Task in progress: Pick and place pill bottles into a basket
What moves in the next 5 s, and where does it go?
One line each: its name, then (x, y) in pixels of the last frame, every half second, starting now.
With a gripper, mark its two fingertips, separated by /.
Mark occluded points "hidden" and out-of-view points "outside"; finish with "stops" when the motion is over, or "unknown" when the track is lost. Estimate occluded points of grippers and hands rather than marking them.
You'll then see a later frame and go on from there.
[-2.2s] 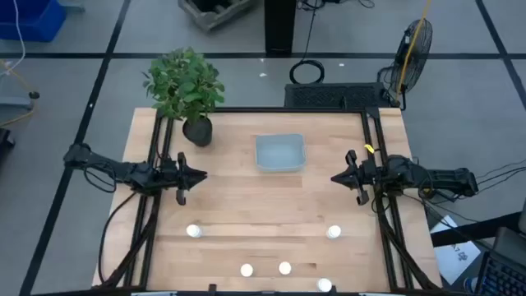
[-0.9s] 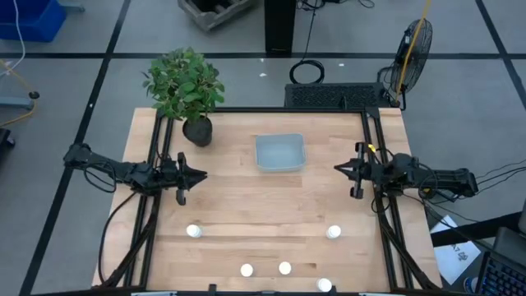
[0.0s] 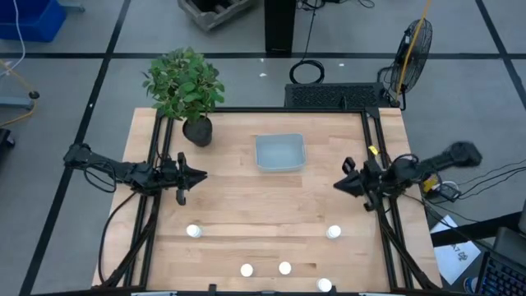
white pill bottle: (333, 232) (333, 232) (333, 232) (333, 232) (333, 232) (333, 232) (332, 231) (323, 221) (303, 185) (286, 150) (285, 141)
robot's right gripper: (335, 186)/(335, 186) (324, 208)/(324, 208) (334, 234)/(340, 222) (332, 237)/(340, 223) (332, 237)/(341, 224) (331, 238)/(338, 226) (332, 236)/(337, 228) (323, 222)/(327, 215) (300, 186)/(303, 179) (286, 150)/(290, 143) (284, 144)/(288, 137)

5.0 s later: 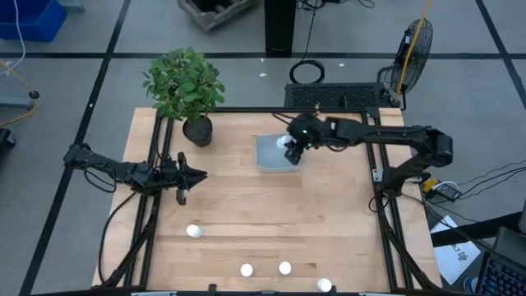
robot's right gripper: (285, 144)/(289, 138) (284, 145)/(288, 139) (286, 146)/(290, 140) (286, 145)/(291, 139) (288, 149)/(292, 142) (286, 150)/(291, 142) (289, 148)/(295, 138) (299, 162)/(305, 150) (308, 209)/(312, 195) (314, 240)/(316, 224) (324, 267)/(325, 250)

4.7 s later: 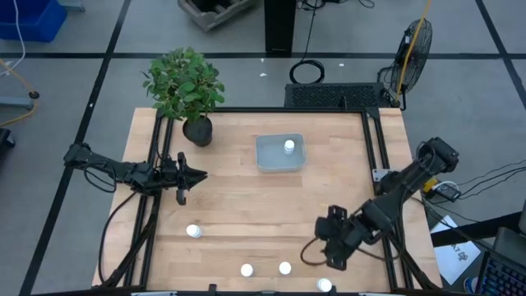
robot's right gripper: (321, 251)/(322, 235) (323, 273)/(323, 256) (326, 286)/(322, 268) (326, 293)/(321, 275) outside/(322, 283) outside/(322, 284) (322, 293)/(320, 278) outside/(323, 275) outside/(323, 276) outside/(322, 276) (324, 293)/(322, 279)

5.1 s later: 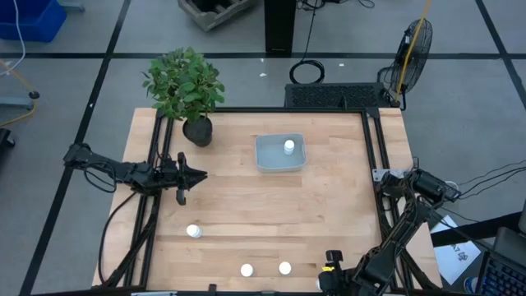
white pill bottle: (323, 284) hidden (300, 231) (286, 169) (286, 154) (288, 151) (290, 152) (292, 153) stops
robot's right gripper: (323, 292)/(322, 279) (318, 278)/(317, 268) (299, 236)/(300, 226) (284, 171)/(286, 163) (283, 151)/(286, 144) (281, 152)/(284, 145) (286, 156)/(289, 149) (288, 158)/(291, 152) (289, 159)/(293, 152) (289, 160)/(294, 151) (287, 155)/(292, 146)

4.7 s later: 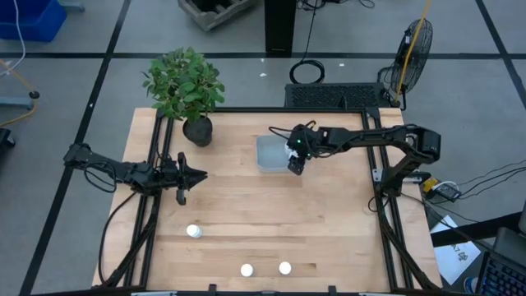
white pill bottle: (284, 268) (284, 268) (284, 268) (284, 268) (284, 268) (284, 268) (284, 268) (284, 268) (284, 268) (284, 268) (279, 252)
robot's right gripper: (288, 160)/(294, 150) (284, 161)/(288, 150) (285, 226)/(279, 211) (288, 260)/(280, 245) (286, 273)/(278, 259) (285, 277)/(278, 262) (285, 277)/(279, 262) (288, 273)/(282, 259) (287, 275)/(281, 260) (285, 278)/(279, 264) (284, 274)/(280, 265)

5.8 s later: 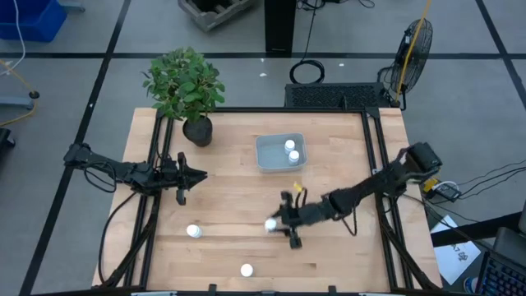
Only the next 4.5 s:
white pill bottle: (270, 225) (269, 191) (267, 157) (266, 145) stops
robot's right gripper: (269, 231)/(267, 222) (263, 169)/(265, 161) (264, 144)/(267, 137) (263, 144)/(266, 138) (263, 145)/(266, 139) (262, 147)/(266, 141) (259, 148)/(264, 140) (259, 162)/(262, 151) (271, 226)/(270, 212) (284, 246)/(282, 232)

